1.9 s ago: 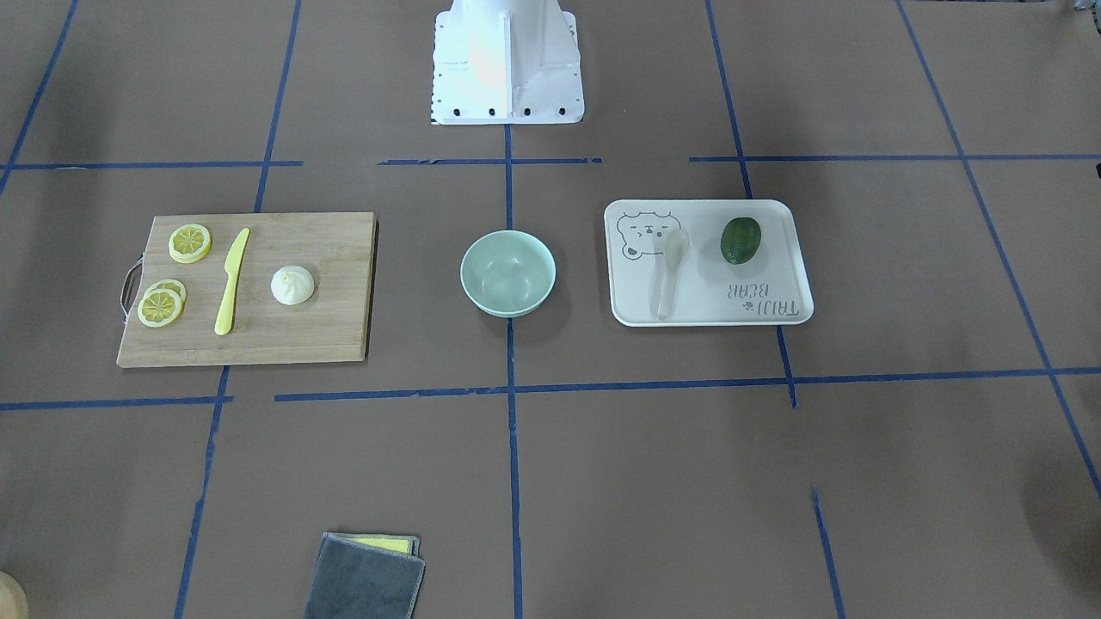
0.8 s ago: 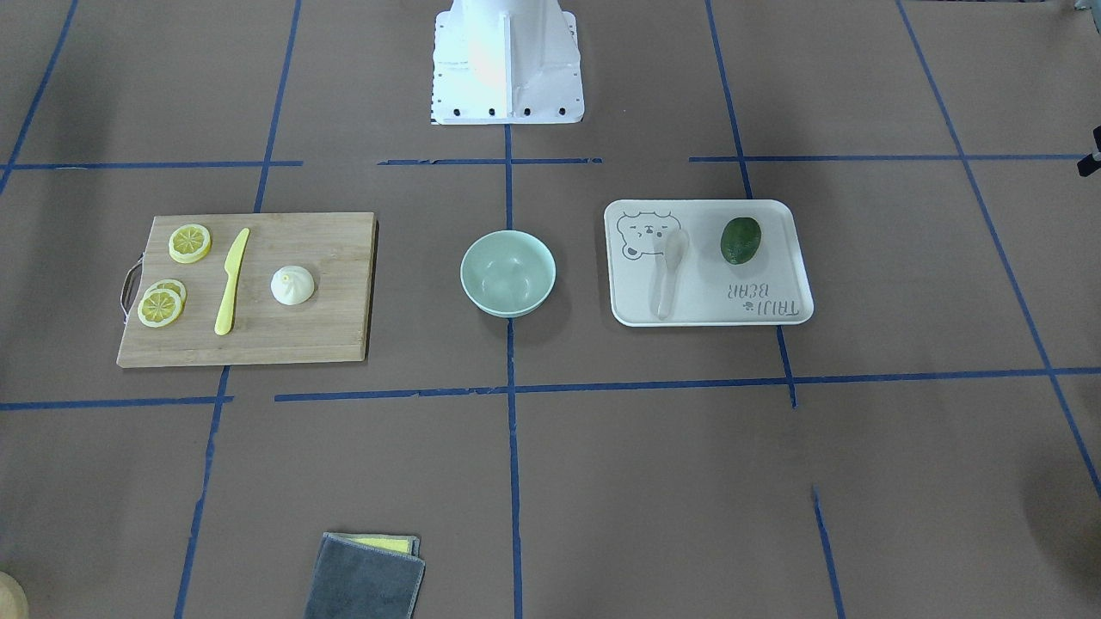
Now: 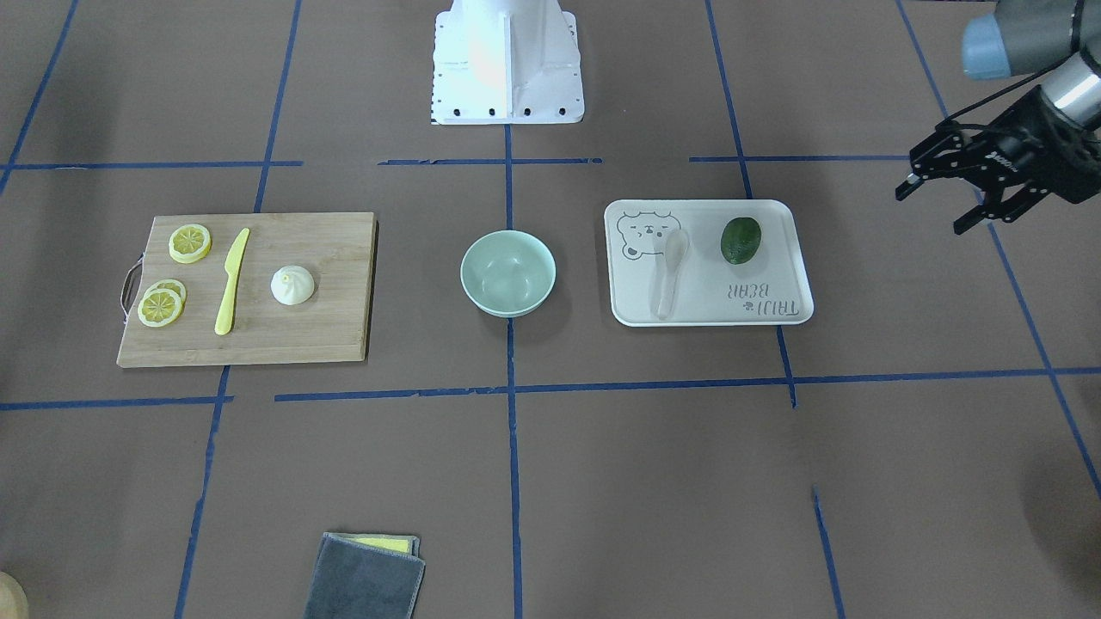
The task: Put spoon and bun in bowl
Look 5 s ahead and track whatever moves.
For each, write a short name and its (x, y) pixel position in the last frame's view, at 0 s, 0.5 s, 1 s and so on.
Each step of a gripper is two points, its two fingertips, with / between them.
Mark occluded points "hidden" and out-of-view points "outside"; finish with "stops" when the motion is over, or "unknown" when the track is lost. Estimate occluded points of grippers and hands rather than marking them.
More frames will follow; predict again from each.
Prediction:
white spoon: (667, 272) (667, 272) (667, 272) (667, 272) (667, 272) (666, 273) (657, 274) (609, 279) (561, 283) (518, 288) (515, 292)
robot's left gripper: (954, 227)/(899, 197) (798, 256)/(744, 234) (714, 271)/(659, 256) (703, 285)/(655, 270) (693, 292)/(655, 281) (680, 290)/(656, 282) (667, 282)/(657, 279) (609, 273)/(599, 270) (530, 291)/(519, 289) (521, 293)/(510, 292) (540, 293)/(497, 286)

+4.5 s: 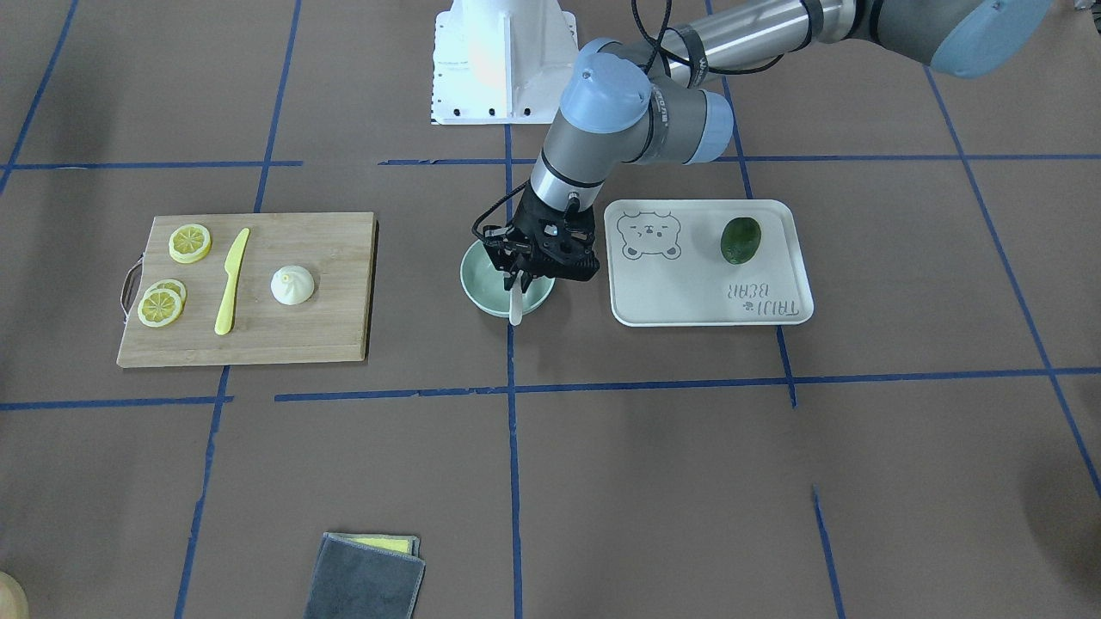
white round bun: (292, 285) (292, 285) (292, 285) (292, 285) (292, 285) (292, 285) (294, 285) (295, 285) (345, 279) (426, 270) (473, 270)
robot's left gripper: (521, 293)/(510, 292) (537, 293)/(497, 287) (618, 279)/(570, 267) (798, 293)/(744, 281) (934, 277)/(864, 259) (932, 276)/(864, 256) (929, 279)/(861, 259) (927, 287)/(860, 266) stops
robot's right gripper: outside outside (41, 182)/outside (234, 235)/(172, 243) (331, 262)/(272, 268) (337, 282)/(282, 287) (323, 288)/(283, 292) (307, 290)/(295, 291) (329, 274)/(320, 275) (462, 265)/(456, 265) (504, 260)/(498, 259)

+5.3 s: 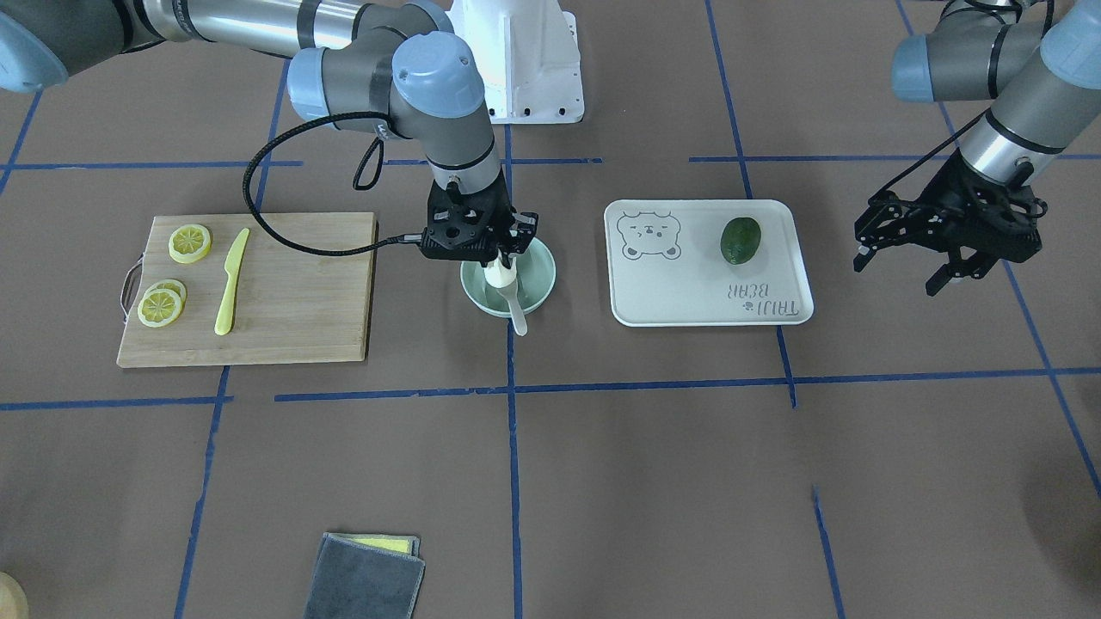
robot's left gripper: (926, 289)/(860, 268) (924, 289)/(858, 268) (930, 290)/(863, 265) (1024, 285)/(953, 256) outside outside outside outside outside outside outside/(1091, 176)
robot's right gripper: (510, 266)/(489, 265) (524, 266)/(467, 263) (426, 256)/(366, 255) (214, 240)/(147, 247) (8, 221)/outside outside outside outside outside outside outside

